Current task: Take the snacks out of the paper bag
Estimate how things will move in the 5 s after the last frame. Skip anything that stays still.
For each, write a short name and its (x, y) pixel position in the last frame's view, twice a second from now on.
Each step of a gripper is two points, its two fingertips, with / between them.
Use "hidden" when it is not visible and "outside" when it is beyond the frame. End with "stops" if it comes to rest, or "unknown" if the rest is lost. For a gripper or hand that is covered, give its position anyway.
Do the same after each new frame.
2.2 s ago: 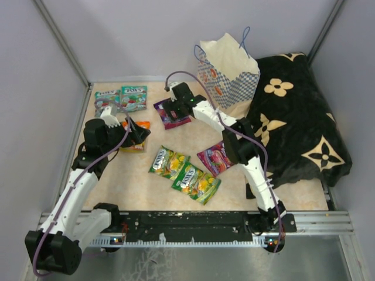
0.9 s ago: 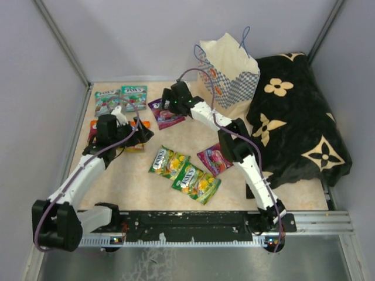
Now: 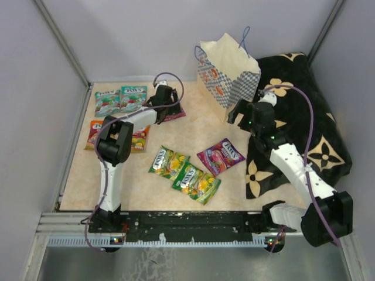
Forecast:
purple candy packet: (169, 107) (169, 104) (170, 103) (170, 102) (163, 102) stops
robot's left gripper: (163, 111)/(177, 108) (151, 104)/(165, 101) (159, 103)/(174, 103) (159, 106)/(174, 99) (151, 109)/(165, 101) (148, 106)/(164, 102) (121, 85)/(138, 83) (124, 99)/(141, 100) (126, 105)/(142, 106) (131, 105)/(147, 108) (133, 106)/(149, 107)
robot's right gripper: (230, 113)/(249, 120) (232, 114)/(251, 120) (230, 116)/(249, 122) (230, 118)/(249, 123) (230, 119)/(249, 125) (230, 125)/(249, 130) (227, 126)/(247, 130) (225, 128)/(244, 132) (223, 131)/(241, 134) (221, 133)/(240, 136) (221, 134)/(239, 136)

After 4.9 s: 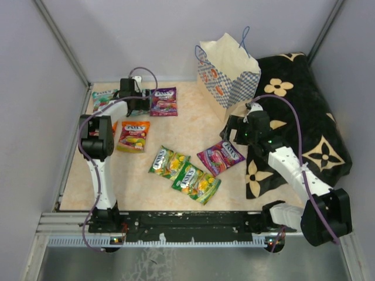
robot's left gripper: (133, 106)/(149, 107) (130, 106)/(146, 106) (128, 106)/(144, 106) (97, 96)/(114, 93) (94, 104)/(110, 101) (95, 106)/(111, 105) (94, 105)/(112, 106) (159, 108)/(173, 121) (208, 137)/(214, 157) (225, 139)/(229, 158) (227, 140)/(231, 159)
robot's right gripper: (221, 134)/(239, 136) (221, 134)/(239, 137) (221, 136)/(239, 138) (221, 136)/(239, 138) (220, 136)/(238, 138) (219, 137)/(237, 139) (222, 140)/(241, 144) (229, 137)/(248, 143) (234, 85)/(256, 88) (245, 54)/(264, 53) (242, 71)/(256, 69)

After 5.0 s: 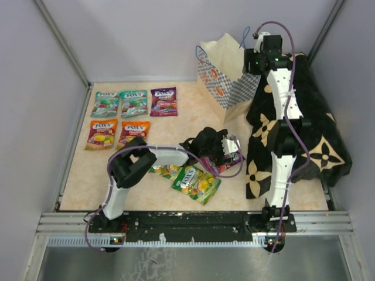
purple candy packet: (222, 157) (219, 152) (217, 150) (216, 148) (215, 147) (202, 139) (197, 129) (193, 122) (191, 120) (194, 121) (197, 115)
checkered paper bag: (229, 78) (229, 68) (232, 61) (235, 56) (238, 52) (243, 50) (243, 49) (241, 53) (238, 56) (239, 56) (244, 55)
robot's left gripper: (227, 140)/(231, 158) (217, 129)/(225, 145) (206, 119)/(216, 134) (204, 133)/(222, 137) (207, 150)/(225, 144) (193, 135)/(210, 132) (186, 127)/(202, 128) (181, 117)/(197, 112) (185, 112)/(199, 121) (178, 120)/(190, 132) (188, 116)/(202, 124)
robot's right gripper: (243, 72)/(255, 71) (253, 69)/(253, 69) (265, 43)/(265, 43) (267, 51)/(267, 51) (268, 57)/(268, 57) (275, 55)/(275, 55) (275, 55)/(275, 55) (271, 59)/(271, 59) (267, 64)/(267, 64) (268, 63)/(268, 63) (274, 64)/(274, 64)

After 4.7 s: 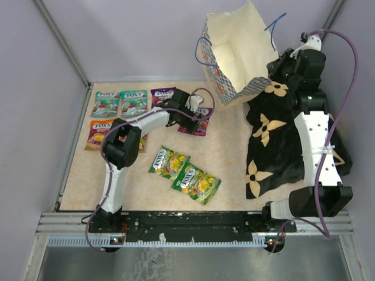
purple candy packet: (196, 121) (199, 110) (196, 105) stops
checkered paper bag: (240, 56) (248, 54) (249, 57) (242, 66) (235, 79) (235, 81) (234, 81) (231, 81) stops
robot's left gripper: (184, 121)/(197, 131) (185, 112)/(200, 116) (181, 106)/(196, 109) (180, 105)/(195, 108) (166, 95)/(183, 97) (154, 107)/(171, 108) (151, 111)/(168, 110) (151, 112)/(168, 111) (145, 123)/(162, 121) (156, 163)/(176, 163) (162, 172)/(180, 167)
robot's right gripper: (269, 64)/(269, 64) (277, 66)/(277, 66) (275, 68)/(275, 68) (267, 71)/(267, 71) (260, 86)/(260, 86) (253, 88)/(253, 88) (254, 89)/(254, 89) (243, 77)/(260, 89) (262, 67)/(281, 80) (208, 131)/(229, 131) (193, 194)/(207, 180)

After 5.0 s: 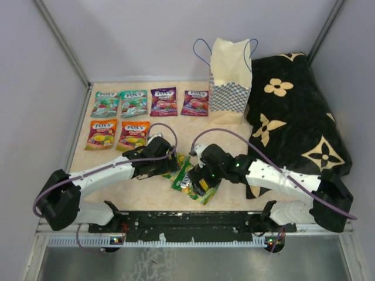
green candy packet: (169, 163) (171, 160) (176, 160) (175, 158) (173, 154) (173, 154) (173, 154) (173, 153) (173, 153) (169, 156) (168, 157)
green candy packet: (196, 183) (196, 180) (204, 174) (221, 169) (216, 166) stops
robot's left gripper: (161, 172)/(179, 168) (168, 169)/(184, 162) (167, 165)/(185, 164) (164, 160)/(181, 167) (163, 135)/(180, 146) (182, 154)/(184, 154) (175, 162)/(177, 162) (172, 149)/(179, 150) (174, 154)/(178, 154) (166, 159)/(176, 159) (160, 155)/(179, 157)
robot's right gripper: (194, 191)/(208, 178) (196, 197)/(210, 186) (207, 183)/(227, 180) (219, 176)/(239, 180) (206, 157)/(225, 158) (218, 163)/(221, 162) (217, 167)/(219, 167) (215, 159)/(222, 158) (216, 163)/(222, 162) (210, 164)/(228, 161) (211, 166)/(228, 163)

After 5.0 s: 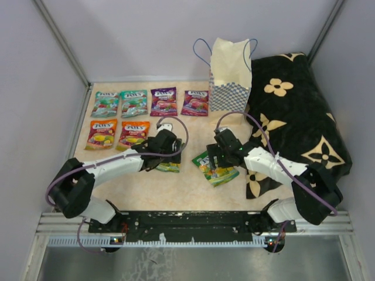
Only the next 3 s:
green candy packet: (168, 157) (169, 156) (165, 147) (164, 143) stops
green candy packet: (216, 166) (214, 165) (208, 159) (204, 153) (200, 146) (197, 142) (197, 142)
robot's left gripper: (160, 155)/(179, 157) (161, 158)/(175, 159) (158, 149)/(172, 149) (156, 145)/(171, 145) (160, 143)/(176, 144) (164, 133)/(181, 134) (152, 106)/(172, 106)
robot's right gripper: (211, 166)/(228, 163) (210, 168)/(224, 166) (206, 163)/(220, 163) (198, 151)/(211, 154) (195, 143)/(207, 148) (194, 141)/(208, 146) (192, 118)/(211, 120)

